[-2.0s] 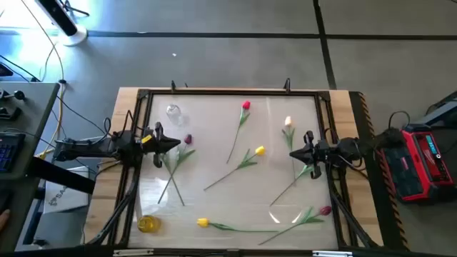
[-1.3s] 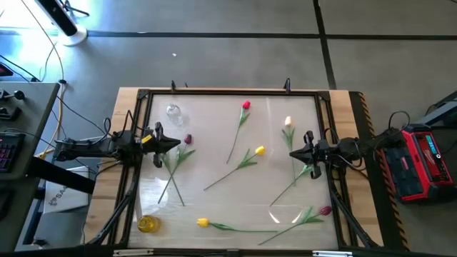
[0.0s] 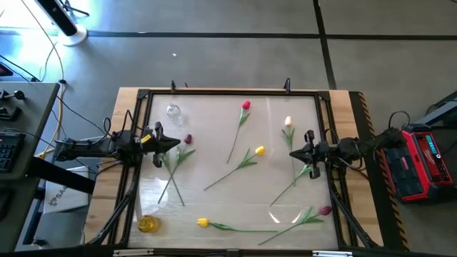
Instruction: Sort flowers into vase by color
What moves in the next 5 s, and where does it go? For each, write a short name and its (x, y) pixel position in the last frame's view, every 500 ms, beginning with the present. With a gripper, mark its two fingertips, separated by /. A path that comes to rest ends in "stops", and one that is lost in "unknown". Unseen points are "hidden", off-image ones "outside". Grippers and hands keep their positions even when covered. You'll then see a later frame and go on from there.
robot's left gripper: (180, 142)/(180, 142) (180, 138)/(180, 138) (174, 123)/(175, 124) (177, 126)/(178, 128) (181, 131)/(181, 132) (181, 128)/(181, 129) (184, 133)/(184, 134) (184, 137)/(185, 138) (184, 139)/(184, 140) (185, 131)/(186, 134) (193, 129)/(195, 134)
robot's right gripper: (290, 154)/(290, 154) (291, 149)/(291, 149) (293, 132)/(293, 132) (291, 135)/(291, 135) (290, 132)/(291, 128) (283, 134)/(284, 130) (272, 128)/(275, 125) (261, 120)/(266, 118) (249, 125)/(254, 123) (262, 132)/(268, 129) (267, 133)/(272, 130)

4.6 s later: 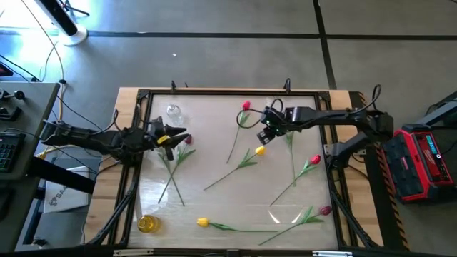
robot's left gripper: (187, 131)/(189, 135) (192, 128)/(194, 133) (192, 123)/(194, 128) (194, 139)/(196, 145) (190, 143)/(191, 148) (186, 133)/(187, 139) (181, 128)/(182, 134) (181, 126)/(183, 132) (195, 120)/(197, 126) (186, 124)/(189, 129) (189, 119)/(192, 123)
robot's right gripper: (266, 133)/(271, 130) (267, 132)/(272, 128) (268, 134)/(273, 131) (277, 155)/(282, 152) (284, 174)/(290, 171) (290, 183)/(297, 182) (296, 184)/(303, 185) (301, 183)/(309, 184) (305, 177)/(312, 176) (300, 178)/(307, 176) (302, 191)/(308, 189)

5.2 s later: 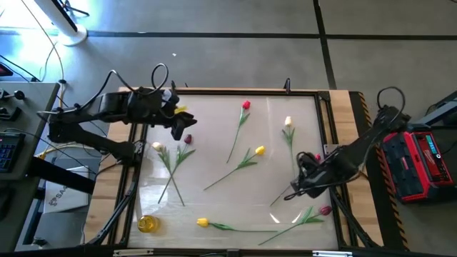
robot's left gripper: (193, 117)/(196, 121) (180, 133)/(183, 137) (181, 131)/(186, 137) (188, 137)/(191, 145) (183, 131)/(185, 139) (180, 121)/(181, 130) (187, 128)/(188, 137) (203, 140)/(203, 149) (202, 131)/(203, 139) (188, 116)/(189, 124) (172, 108)/(173, 116)
robot's right gripper: (299, 184)/(305, 181) (297, 178)/(302, 175) (284, 187)/(289, 185) (289, 204)/(296, 203) (290, 203)/(297, 203) (286, 197)/(294, 197) (291, 181)/(299, 183) (291, 186)/(297, 188) (298, 174)/(304, 177) (298, 172)/(303, 174) (300, 170)/(300, 170)

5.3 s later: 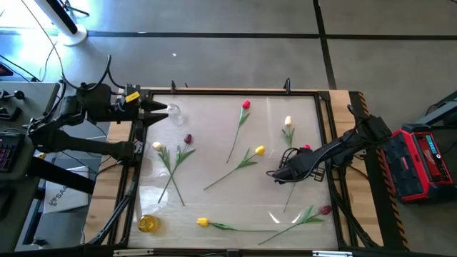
red tulip with green stem: (296, 176) (293, 173) (284, 165) (275, 156) (268, 148) (258, 138) (241, 124) (230, 111) (210, 108) (198, 102) (195, 100)
robot's left gripper: (168, 107)/(169, 115) (168, 108)/(169, 116) (168, 109)/(169, 116) (168, 109)/(169, 116) (168, 109)/(169, 116) (170, 110)/(171, 117) (170, 113)/(171, 119) (171, 113)/(171, 120) (183, 111)/(182, 120) (197, 107)/(196, 122) (206, 106)/(205, 120)
robot's right gripper: (301, 169)/(301, 169) (297, 166)/(297, 166) (287, 157)/(287, 157) (275, 148)/(275, 148) (268, 145)/(268, 145) (257, 131)/(257, 131) (237, 126)/(237, 126) (234, 109)/(234, 109) (209, 107)/(209, 107) (198, 102)/(198, 102) (199, 101)/(199, 101)

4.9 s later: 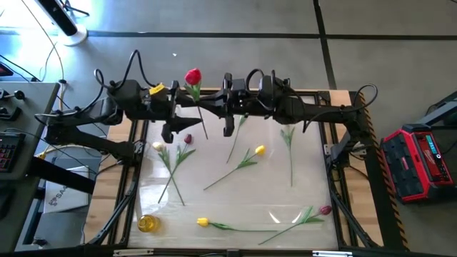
red tulip with green stem: (197, 101) (186, 96) (175, 91) (164, 86) (162, 87) (160, 88) (163, 87) (179, 84) (183, 82) (158, 74) (159, 79)
robot's left gripper: (204, 105)/(202, 119) (205, 106)/(205, 112) (200, 106)/(200, 106) (174, 97)/(174, 97) (168, 98)/(168, 98) (168, 98)/(168, 98) (171, 98)/(171, 98) (186, 92)/(186, 92) (189, 90)/(189, 90) (166, 81)/(166, 81) (164, 81)/(164, 81)
robot's right gripper: (198, 101)/(198, 101) (198, 103)/(198, 103) (202, 106)/(202, 100) (238, 108)/(239, 99) (261, 113)/(263, 104) (280, 114)/(281, 107) stops

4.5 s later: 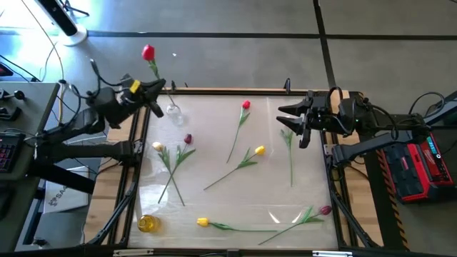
red tulip with green stem: (158, 74) (159, 79) (159, 83) (160, 87) (162, 89) (164, 91) stops
robot's left gripper: (166, 81)/(166, 81) (164, 81)/(164, 81) (163, 84)/(163, 84) (164, 92)/(164, 92) (166, 97)/(169, 98) (166, 98)/(172, 100) (159, 96)/(166, 98) (173, 100)/(176, 105) (199, 102)/(201, 109) (212, 99)/(214, 106) (216, 105)/(217, 112)

